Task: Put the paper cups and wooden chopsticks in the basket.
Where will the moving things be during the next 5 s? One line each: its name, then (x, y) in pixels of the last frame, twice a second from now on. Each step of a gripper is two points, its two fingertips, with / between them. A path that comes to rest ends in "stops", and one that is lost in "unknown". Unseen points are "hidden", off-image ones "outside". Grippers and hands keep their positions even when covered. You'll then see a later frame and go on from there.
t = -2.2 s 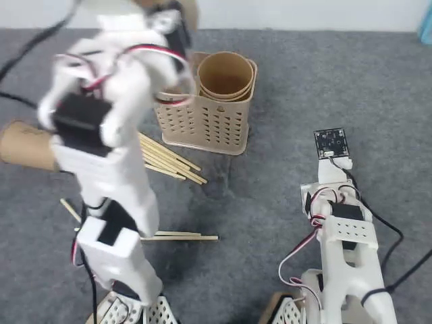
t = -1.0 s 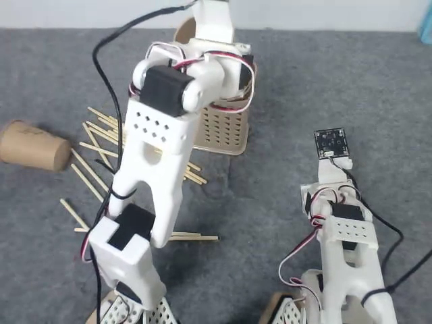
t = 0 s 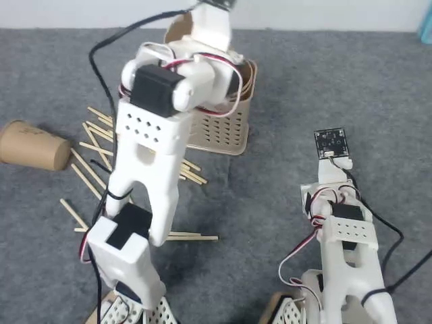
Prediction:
brown paper cup: (198, 47) (218, 67) (226, 75) stops
left gripper: (194, 59)/(211, 61) (162, 40)/(198, 30) outside outside outside outside outside outside (11, 261)/(16, 267) (14, 256)/(20, 258) (17, 251)/(23, 249)

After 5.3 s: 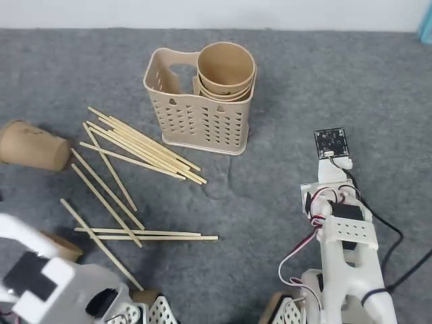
brown paper cup: (46, 258) (53, 261) (56, 263) (49, 272) (44, 258) (39, 213) (15, 220) (8, 219) (8, 179) (42, 62) (182, 20)
left gripper: (19, 248)/(26, 243) (32, 247)/(40, 242) (39, 251)/(47, 246) (28, 263)/(36, 259) (20, 243)/(28, 239) (13, 198)/(22, 194) outside outside outside (12, 62)/(20, 58) (148, 26)/(156, 21)

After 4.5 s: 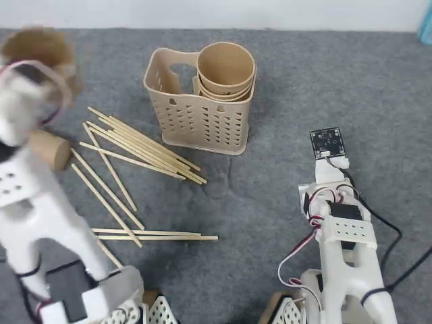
brown paper cup: (42, 62) (182, 20) (218, 32) (214, 42) (220, 58) (225, 70) (225, 70) (225, 73) (224, 78) stops
left gripper: (12, 62)/(20, 58) (148, 26)/(156, 21) (186, 35)/(194, 30) (179, 39)/(187, 34) (181, 43)/(209, 26) (189, 55)/(222, 38) (202, 65)/(219, 61) (214, 65)/(226, 60) (205, 65)/(216, 60) (120, 50)/(135, 43) (17, 87)/(30, 80)

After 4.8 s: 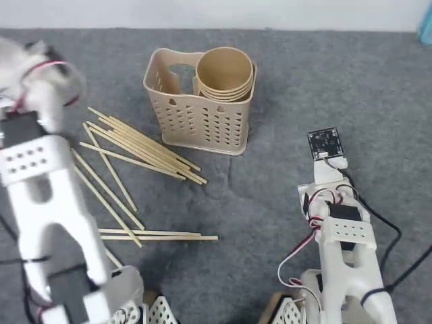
brown paper cup: (33, 146) (33, 146) (33, 155) (40, 168) (73, 196) (80, 207) (89, 221) (93, 227) (95, 232) (102, 239) (100, 242)
wooden chopstick: (107, 205) (107, 205) (106, 206) (112, 213) (143, 244) (144, 245) (148, 247) stops
wooden chopstick: (102, 244) (102, 244) (102, 244) (102, 245) (100, 250) (99, 252) (99, 254) (98, 257) (97, 261) stops
left gripper: (27, 51)/(43, 46) (1, 140)/(9, 131) (4, 147)/(12, 139) (14, 158)/(22, 151) (49, 185)/(57, 176) (55, 190)/(63, 181) (67, 207)/(75, 198) (75, 211)/(84, 201) (82, 212)/(92, 201) (93, 220)/(103, 211) (93, 224)/(102, 217)

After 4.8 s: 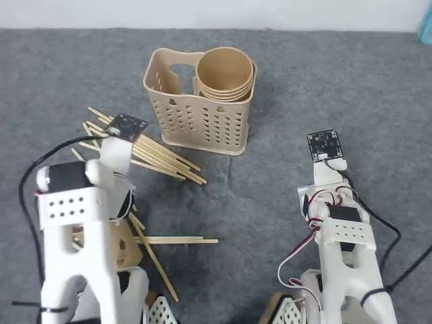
brown paper cup: (107, 243) (90, 240) (73, 237) (55, 229) (31, 200) (31, 203) (37, 202) (67, 188) (84, 176) (97, 173) (100, 173)
wooden chopstick: (97, 261) (92, 264) (87, 268) (84, 271) hidden hidden (84, 271) (84, 271) hidden hidden hidden
left gripper: (100, 224)/(109, 217) (83, 223)/(92, 216) (65, 221)/(75, 214) (46, 216)/(55, 209) (18, 193)/(27, 185) (1, 198)/(7, 190) outside (35, 184)/(42, 175) (69, 165)/(77, 159) (90, 155)/(98, 150) (93, 159)/(114, 157)

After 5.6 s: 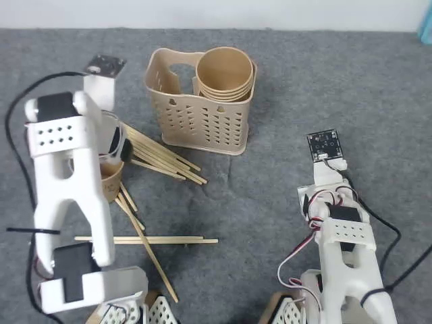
brown paper cup: (99, 172) (94, 172) (56, 129) (106, 77) (180, 26) (210, 41) (222, 67) (224, 73) stops
left gripper: (93, 158)/(127, 159) (92, 164)/(106, 163) (62, 129)/(71, 128) (120, 81)/(131, 79) (203, 32)/(215, 28) (218, 58)/(228, 60) (214, 68)/(235, 72) (150, 59)/(189, 54) (39, 102)/(57, 97) (32, 178)/(43, 173) (54, 231)/(63, 225)
right gripper: (323, 182)/(332, 180) (322, 182)/(332, 180) (322, 182)/(331, 180) (322, 182)/(331, 180) (322, 182)/(331, 180) (322, 182)/(331, 180) (322, 182)/(331, 180) (322, 182)/(331, 180) (320, 181)/(330, 180) (311, 181)/(321, 178) (317, 126)/(332, 125)

